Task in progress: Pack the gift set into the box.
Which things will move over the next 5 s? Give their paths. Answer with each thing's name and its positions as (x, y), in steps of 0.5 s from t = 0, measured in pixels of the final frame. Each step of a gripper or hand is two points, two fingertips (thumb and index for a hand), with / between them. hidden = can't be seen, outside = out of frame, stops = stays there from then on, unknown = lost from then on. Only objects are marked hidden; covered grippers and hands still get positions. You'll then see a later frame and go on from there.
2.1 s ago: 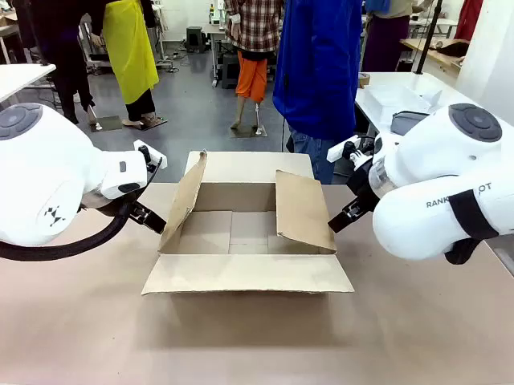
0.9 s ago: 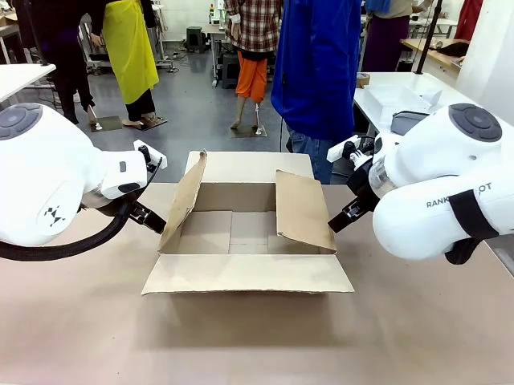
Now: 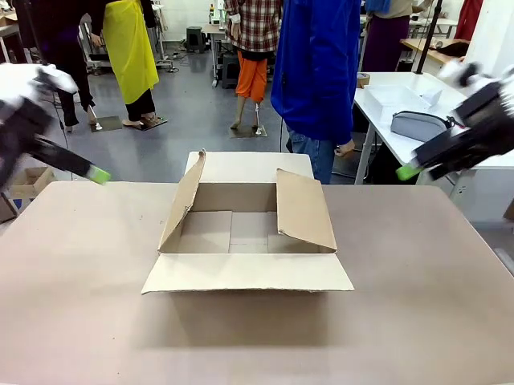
hand on the right: outside (364, 70)/(370, 71) (395, 82)/(402, 82) (415, 85)/(424, 83) (408, 69)/(419, 66) (388, 91)/(397, 88) (404, 80)/(412, 82) (418, 83)/(427, 84) (422, 87)/(430, 89) (399, 92)/(412, 93) (386, 97)/(400, 96)
robot's left gripper: (108, 184)/(86, 170) outside outside outside (75, 168)/(55, 185) (167, 181)/(132, 185) (180, 183)/(144, 187) (201, 171)/(158, 177) (222, 190)/(179, 189) (212, 204)/(170, 199) (202, 203)/(160, 195)
robot's right gripper: (425, 179)/(397, 178) outside/(512, 111) outside outside/(510, 126) (419, 159)/(389, 142) (329, 193)/(308, 206) (327, 189)/(311, 200) stops

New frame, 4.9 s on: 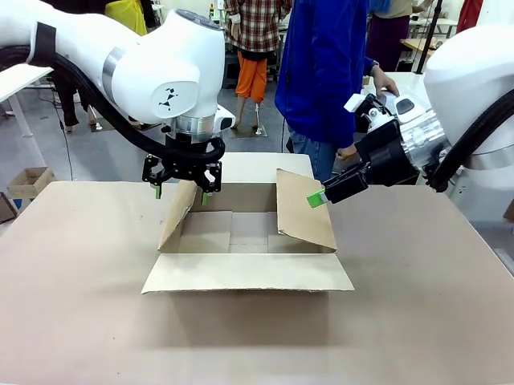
gray zippered pencil case: hidden hidden hidden hidden hidden (395, 104) hidden hidden hidden hidden (399, 85)
hand on the right: (381, 97)/(397, 95) (404, 95)/(414, 96) outside outside outside (381, 91)/(390, 92) outside (381, 77)/(391, 78) outside outside (397, 77)/(410, 71)
robot's left gripper: (203, 204)/(161, 197) (187, 192)/(144, 183) (162, 182)/(118, 175) (146, 191)/(103, 192) (138, 203)/(109, 217) stops
robot's right gripper: (326, 190)/(310, 202) (326, 190)/(310, 202) (326, 190)/(310, 202) (326, 190)/(310, 202) (326, 190)/(310, 202) (323, 193)/(306, 206) (304, 203)/(271, 215) (299, 186)/(260, 203) (307, 193)/(270, 212) (308, 201)/(275, 220) (305, 194)/(273, 213)

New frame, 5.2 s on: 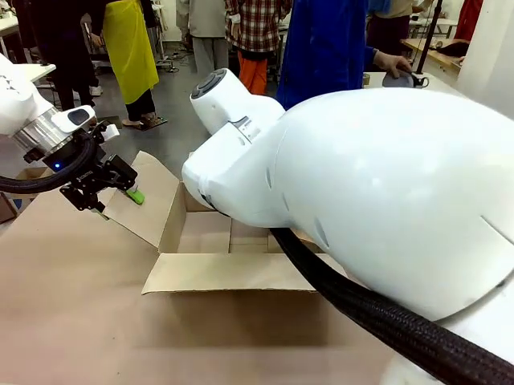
translucent plastic basket: hidden hidden (397, 103) (397, 103) (389, 95) (370, 98) (351, 108) (334, 115) (299, 134) (264, 154) (244, 189)
gray zippered pencil case: (399, 85) hidden (398, 103) hidden (385, 87) (372, 94) (352, 104) (333, 111) (295, 131) (257, 152) (235, 192)
hand on the left: outside outside (410, 107)/(409, 118) outside (378, 91)/(370, 101) (355, 93)/(354, 107) (325, 96)/(326, 114) (300, 97)/(298, 120) (255, 113)/(249, 131) (211, 129)/(201, 142) (192, 161)/(174, 175)
hand on the right: (397, 77)/(410, 71) outside outside outside (373, 71)/(389, 71) (371, 79)/(386, 81) (369, 91)/(381, 92) (367, 100)/(377, 102) (344, 118)/(354, 122) (322, 135)/(331, 142) (306, 168)/(315, 179)
robot's right gripper: (309, 192)/(277, 212) (325, 181)/(291, 199) (350, 171)/(314, 182) (352, 171)/(319, 171) (365, 179)/(333, 174) (382, 193)/(350, 186) stops

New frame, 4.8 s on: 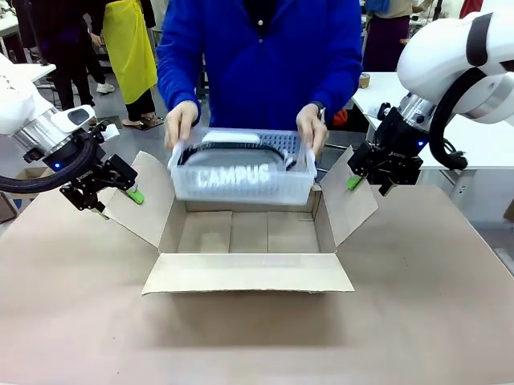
brown cardboard box: (246, 223) (246, 223) (246, 223) (247, 222) (248, 222) (248, 222) (248, 223) (247, 227) (248, 229) (248, 233) (248, 233)
translucent plastic basket: (243, 166) (246, 224) (245, 227) (245, 227) (245, 227) (245, 227) (245, 227) (245, 227) (245, 227) (245, 227) hidden
gray zippered pencil case: (234, 164) (236, 233) (236, 237) (236, 237) (236, 237) (236, 237) (236, 237) (236, 237) (236, 237) (236, 237) hidden
white digital clock: (230, 144) (230, 205) (230, 210) (230, 210) (230, 210) (230, 210) (230, 210) (230, 210) (230, 210) (230, 210) hidden
hand on the left: (184, 139)/(172, 149) (203, 195)/(178, 213) (211, 152)/(190, 170) outside outside outside (178, 165)/(173, 177) (189, 174)/(195, 195) (170, 192)/(186, 218) (116, 232)/(156, 255) (192, 231)/(187, 261)
hand on the right: (308, 145)/(317, 154) (302, 202)/(312, 217) (289, 151)/(303, 173) (302, 161)/(310, 174) (311, 170)/(316, 180) (313, 170)/(321, 178) (311, 170)/(319, 176) (304, 183)/(303, 195) (304, 184)/(309, 189) (304, 188)/(311, 186) (299, 190)/(294, 190)
robot's left gripper: (139, 202)/(110, 216) (139, 202)/(110, 216) (139, 202)/(110, 216) (124, 173)/(103, 194) (7, 131)/(27, 175) (12, 127)/(32, 171) stops
robot's right gripper: (382, 194)/(350, 187) (382, 194)/(350, 187) (382, 194)/(350, 187) (393, 173)/(364, 161) (472, 149)/(475, 109) stops

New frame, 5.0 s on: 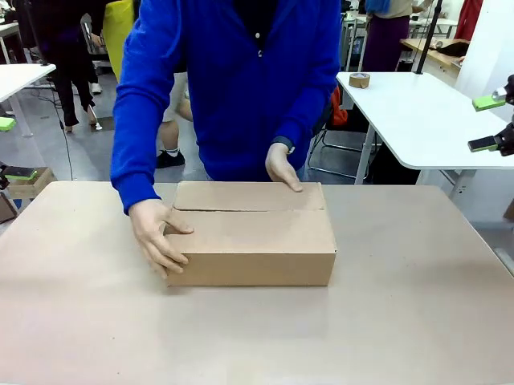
brown cardboard box: (248, 233) (264, 241) (255, 242) stops
hand on the left: (192, 231)/(187, 261) (216, 196)/(193, 217) (227, 183)/(197, 198) stops
hand on the right: (299, 190)/(294, 190) (307, 220)/(323, 222) (298, 231)/(320, 247) (288, 192)/(307, 208) (288, 182)/(305, 198) stops
robot's left gripper: (10, 127)/(30, 172) (10, 127)/(30, 172) (10, 127)/(30, 172) (10, 127)/(30, 172) (10, 127)/(30, 172) (10, 128)/(33, 170) (110, 176)/(131, 177) (177, 192)/(182, 177) (189, 191)/(193, 169) (216, 216)/(221, 183) (216, 226)/(220, 196)
robot's right gripper: (469, 147)/(472, 108) (469, 147)/(472, 108) (469, 147)/(472, 108) (469, 147)/(472, 108) (469, 147)/(472, 108) (468, 143)/(471, 106) (354, 155)/(362, 154) (298, 200)/(311, 212) (289, 189)/(304, 208) (281, 190)/(286, 217) (274, 200)/(277, 226)

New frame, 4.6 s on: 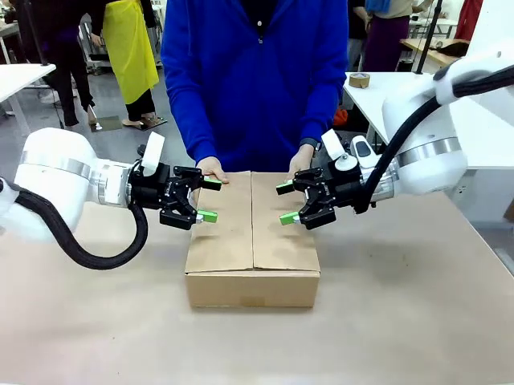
brown tape roll: (359, 80) (359, 80) (359, 80) (359, 80) (359, 80) (359, 80) (359, 80) (359, 80) (348, 77) (304, 98) (277, 119)
hand on the left: (227, 181)/(198, 200) (227, 181)/(198, 200) (227, 181)/(198, 200) (227, 181)/(198, 200) (226, 178)/(201, 194) (222, 167)/(216, 172) outside (328, 142)/(318, 148) (344, 88)/(342, 98) (310, 83)/(311, 94) (276, 138)/(274, 150)
hand on the right: (288, 182)/(305, 198) (288, 182)/(305, 198) (288, 182)/(305, 198) (288, 182)/(305, 198) (287, 178)/(299, 192) (288, 162)/(280, 168) (313, 147)/(313, 152) (345, 90)/(355, 88) (349, 73)/(352, 79) (302, 81)/(309, 98) (268, 99)/(282, 117)
robot's left gripper: (217, 219)/(222, 186) (216, 227)/(219, 198) (220, 229)/(222, 201) stops
robot's right gripper: (278, 192)/(282, 219) (275, 203)/(277, 228) (285, 203)/(287, 227) stops

